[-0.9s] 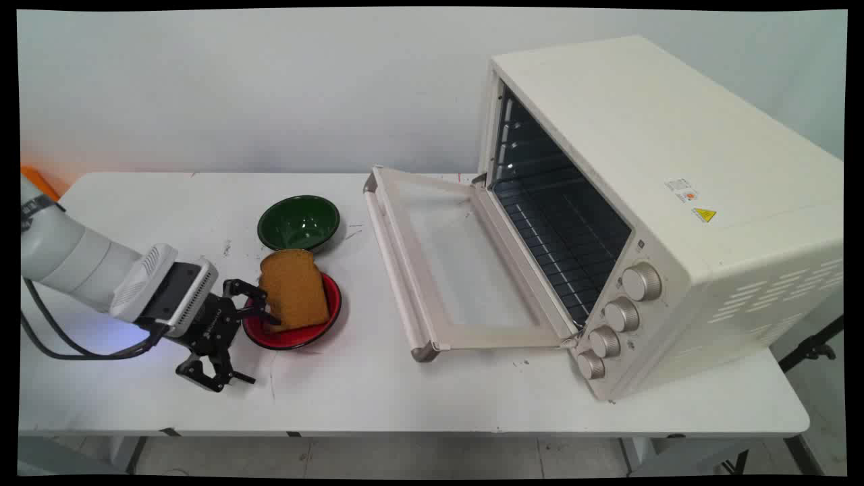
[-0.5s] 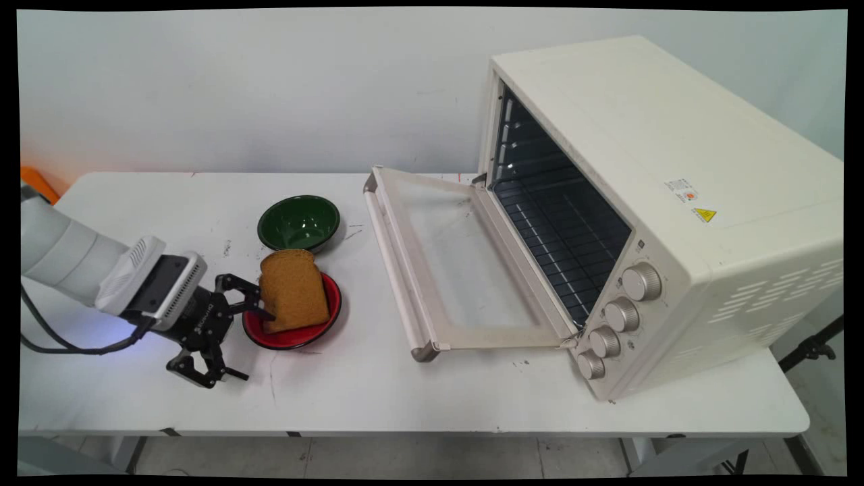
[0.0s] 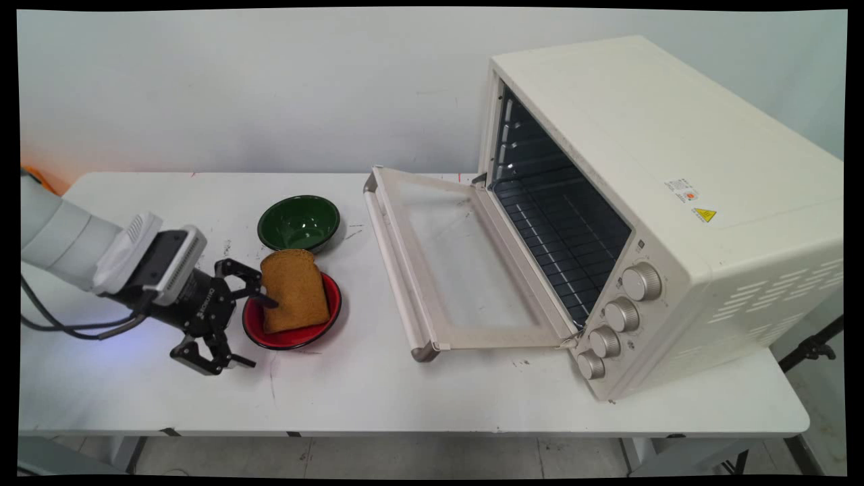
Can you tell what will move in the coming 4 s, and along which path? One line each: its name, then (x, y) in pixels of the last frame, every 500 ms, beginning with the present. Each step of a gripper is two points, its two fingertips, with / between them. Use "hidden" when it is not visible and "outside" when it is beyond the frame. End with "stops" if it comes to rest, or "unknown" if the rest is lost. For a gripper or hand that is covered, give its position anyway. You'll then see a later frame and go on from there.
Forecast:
toaster oven glass door: (466, 262) (466, 262) (466, 262) (466, 262) (466, 262) (466, 262) (471, 254) (481, 239) (491, 227)
robot gripper: (278, 305)/(255, 366) (295, 284)/(282, 343) (328, 285)/(322, 307) (351, 285)/(349, 295) (370, 284)/(369, 293) (389, 282)/(390, 290) (412, 270)/(413, 278) (434, 244)/(437, 252) (454, 219)/(456, 227)

